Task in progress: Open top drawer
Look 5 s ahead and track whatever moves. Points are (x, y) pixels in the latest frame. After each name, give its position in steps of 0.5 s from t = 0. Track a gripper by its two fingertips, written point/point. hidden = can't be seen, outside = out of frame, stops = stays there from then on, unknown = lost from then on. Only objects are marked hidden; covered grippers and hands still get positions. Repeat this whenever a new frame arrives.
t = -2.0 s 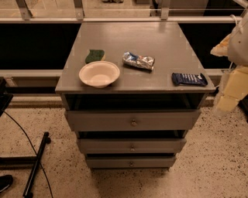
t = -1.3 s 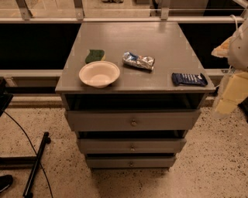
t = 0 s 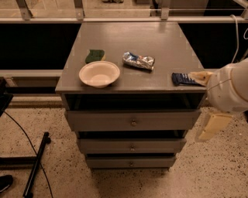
grey top drawer: (133, 117) (133, 117) (133, 117) (133, 117) (133, 117) (133, 117) (133, 117) (133, 117) (133, 118) (133, 121) (134, 125)
robot gripper: (189, 75)/(198, 140) (175, 94)/(181, 154) (166, 103)/(170, 160) (158, 106)/(161, 159) (152, 105)/(155, 153) (150, 105)/(153, 149) (147, 103)/(151, 143) (147, 105)/(150, 136) (150, 109)/(152, 139) (155, 114)/(157, 148) (161, 125)/(165, 159)

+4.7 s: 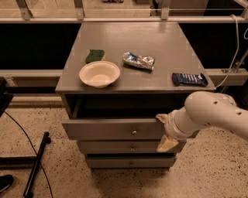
grey top drawer: (133, 121) (134, 127) (134, 128) (134, 128) (134, 128) (134, 128) (134, 128) (134, 129) (134, 130) (135, 134) (135, 137)
robot gripper: (156, 116)/(159, 151) (164, 130)/(168, 162) (167, 131)/(171, 163) (168, 127)/(172, 157) (169, 123)/(172, 152) (162, 121)/(163, 131) (154, 122)/(155, 126) (148, 125)/(149, 129) (144, 129)/(144, 132) (146, 133)/(147, 137) (149, 138)/(150, 142)

